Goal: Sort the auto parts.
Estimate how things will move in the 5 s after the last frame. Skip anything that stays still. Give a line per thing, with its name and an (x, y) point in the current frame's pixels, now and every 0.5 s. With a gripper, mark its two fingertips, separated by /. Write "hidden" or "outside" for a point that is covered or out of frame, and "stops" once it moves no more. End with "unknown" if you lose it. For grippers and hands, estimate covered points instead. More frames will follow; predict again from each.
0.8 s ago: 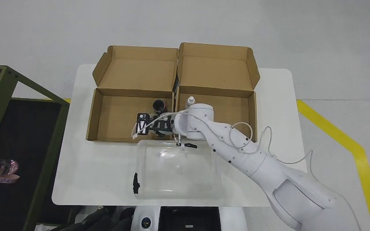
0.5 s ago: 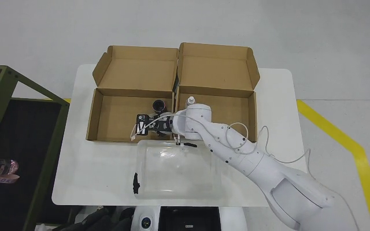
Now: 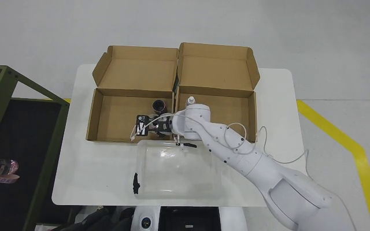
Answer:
robot's right gripper: (151, 132)/(152, 118) (137, 130)/(138, 111) (135, 131)/(139, 108) (161, 131)/(171, 104) (199, 128)/(222, 96) (228, 130)/(259, 102) (252, 130)/(287, 108) (262, 131)/(297, 110) stops

